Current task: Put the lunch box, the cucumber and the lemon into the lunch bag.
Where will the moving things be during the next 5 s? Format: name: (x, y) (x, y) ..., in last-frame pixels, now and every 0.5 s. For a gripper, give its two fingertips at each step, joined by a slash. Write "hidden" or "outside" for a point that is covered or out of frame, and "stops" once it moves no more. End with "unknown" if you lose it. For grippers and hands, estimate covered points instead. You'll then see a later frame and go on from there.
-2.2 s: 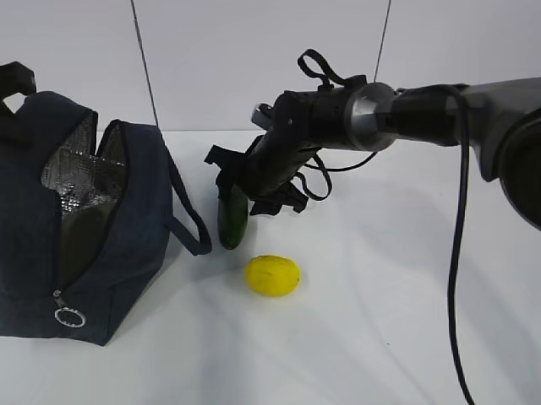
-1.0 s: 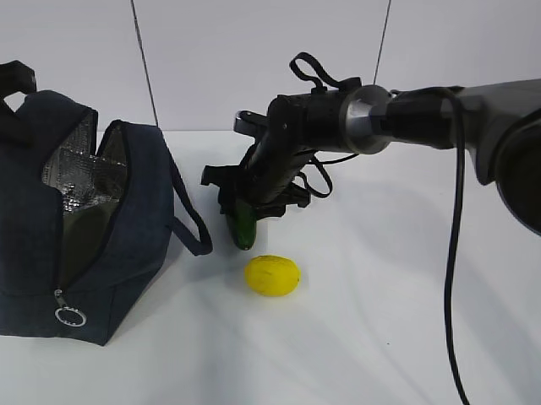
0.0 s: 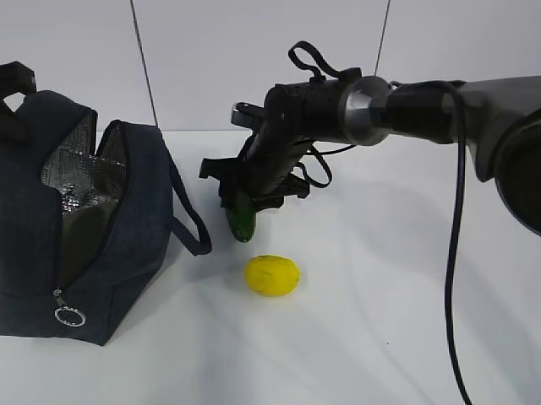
green cucumber: (239, 206) (257, 179) (244, 123) (233, 103) (222, 82) (192, 90) (148, 117) (116, 142) (104, 165) (95, 185) hidden
robot's right gripper: (227, 201)/(253, 205) (245, 180)/(271, 180) (236, 127)/(265, 126) (231, 101)/(260, 97) (209, 72)/(243, 72) (158, 116)/(197, 115) (119, 145)/(162, 142) (100, 142)/(144, 150) (65, 160)/(109, 169) (80, 178)/(120, 186) (74, 189)/(130, 196)

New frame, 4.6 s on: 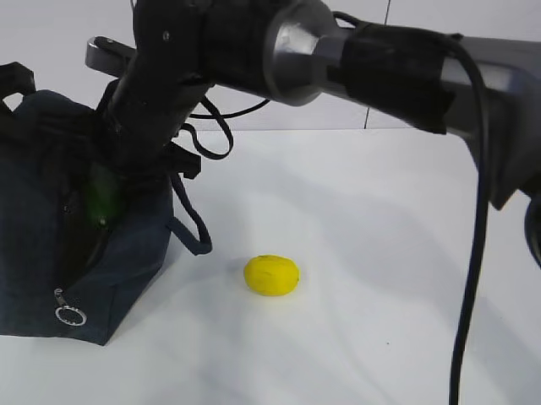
green cucumber: (96, 186) hidden hidden hidden hidden (66, 211) stops
robot's right gripper: (77, 180)/(122, 189) (79, 194)/(135, 196) (115, 160)/(168, 146) (172, 177)/(222, 155) (249, 250)/(283, 210) (259, 268)/(272, 220) (260, 283)/(269, 239) (269, 281)/(274, 241) (267, 294)/(268, 254) (265, 289)/(267, 250) (266, 291)/(267, 258)

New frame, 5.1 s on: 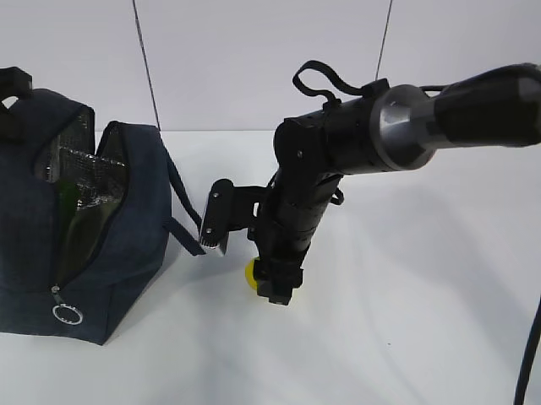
green cucumber: (66, 211) (66, 211) (66, 211) (66, 211) (66, 211) (66, 211) (66, 211) (66, 211) (66, 211) (66, 211) (86, 207)
yellow lemon: (272, 275) (274, 260) (258, 210) (201, 159) (127, 119) (103, 178) (82, 227) (80, 229) (78, 231) (78, 231) (98, 227)
navy lunch bag: (76, 223) (76, 223) (76, 223) (76, 223) (76, 223) (76, 223) (76, 223) (76, 223) (76, 223) (76, 222) (95, 218)
robot's left gripper: (40, 137)/(40, 137) (39, 137)/(39, 137) (39, 136)/(39, 136) (39, 136)/(39, 136) (39, 136)/(39, 136) (39, 136)/(39, 136) (39, 136)/(39, 136) (39, 136)/(39, 136) (39, 136)/(39, 136) (39, 136)/(39, 136) (70, 136)/(70, 136)
robot's right gripper: (267, 290)/(267, 259) (271, 290)/(271, 260) (252, 208)/(263, 178) (190, 171)/(214, 149) (98, 118)/(129, 101) (71, 151)/(103, 130) (60, 137)/(102, 114) (144, 149)/(182, 147) (163, 149)/(189, 152) (149, 164)/(169, 169) (160, 165)/(161, 165)

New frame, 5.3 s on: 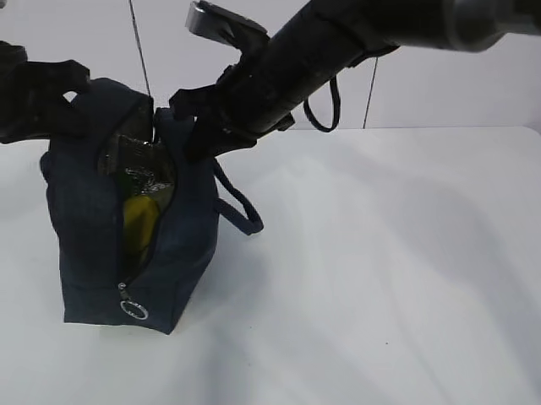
yellow lemon: (139, 223) (216, 220) (265, 212) (284, 208) (289, 211) stops
navy lunch bag: (134, 211) (212, 212) (260, 208) (276, 207) (280, 207) stops
robot's left gripper: (106, 132)/(106, 132) (190, 142)/(190, 142) (240, 148)/(240, 148) (255, 144)/(256, 143) (244, 154)/(270, 142) (208, 123)/(239, 111) (152, 82)/(187, 66) (128, 88)/(164, 73) (129, 85)/(164, 70) stops
robot's right gripper: (192, 154)/(193, 154) (269, 150)/(270, 150) (313, 138)/(314, 138) (318, 135)/(322, 134) (314, 136)/(346, 126) (327, 74)/(365, 69) (362, 121)/(406, 113) (378, 265)/(417, 248) (410, 291)/(448, 269) (409, 290)/(447, 273) (351, 329)/(382, 298)

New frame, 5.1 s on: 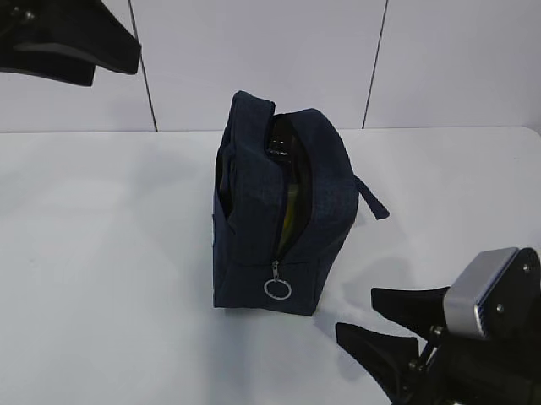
robot's left gripper: (123, 80)/(159, 67) (66, 79)/(99, 58) (93, 109)/(117, 89) (60, 108)/(82, 90) stops
robot's right gripper: (342, 334)/(372, 302) (319, 325)/(348, 295) (305, 330)/(333, 299) (283, 314)/(310, 284) (273, 308)/(300, 279) (264, 324)/(288, 293) (257, 327)/(280, 294) (248, 315)/(270, 286) (247, 313)/(269, 287) (254, 306)/(269, 291) (262, 295)/(262, 294)

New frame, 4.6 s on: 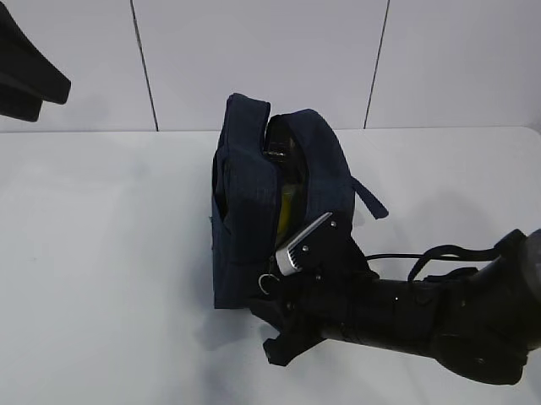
navy lunch bag: (278, 206) (277, 205) (277, 205) (277, 205) (277, 204) (277, 203) (277, 202) (268, 202) (256, 200) (245, 202) (246, 202)
robot's right gripper: (255, 303)/(268, 290) (260, 291)/(260, 290) (258, 294)/(261, 291) (256, 289)/(260, 287) (258, 286)/(261, 284) (265, 288)/(266, 288) (277, 291)/(277, 290) (273, 264)/(274, 264) (227, 240)/(227, 240) (200, 234)/(200, 234) (204, 227)/(205, 227)

